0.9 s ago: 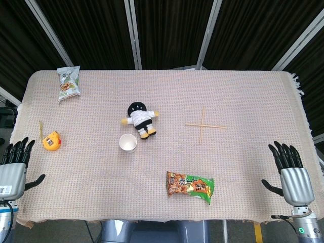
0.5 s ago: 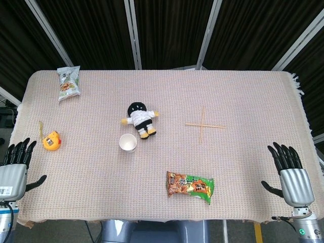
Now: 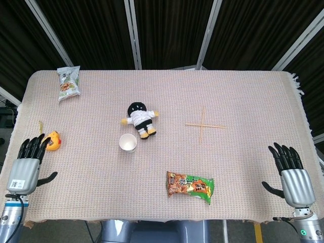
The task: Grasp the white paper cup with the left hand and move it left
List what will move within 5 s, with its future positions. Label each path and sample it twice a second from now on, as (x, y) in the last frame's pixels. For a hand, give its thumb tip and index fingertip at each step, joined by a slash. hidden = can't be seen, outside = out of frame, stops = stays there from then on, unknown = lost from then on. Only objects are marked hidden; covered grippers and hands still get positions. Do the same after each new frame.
white paper cup: (128, 143) (128, 143) (128, 143) (128, 143) (128, 145) (133, 150) (125, 149) (119, 149) (119, 150) (122, 153) (136, 154)
left robot hand: (57, 173)/(50, 138) (82, 159)/(84, 132) (110, 156)/(115, 123) (124, 154)/(128, 126) (128, 154)/(130, 136) (136, 156)/(135, 142) (124, 157)/(124, 135) (115, 157)/(118, 131) (119, 159)/(122, 137) (126, 161)/(128, 145) (141, 161)/(139, 147)

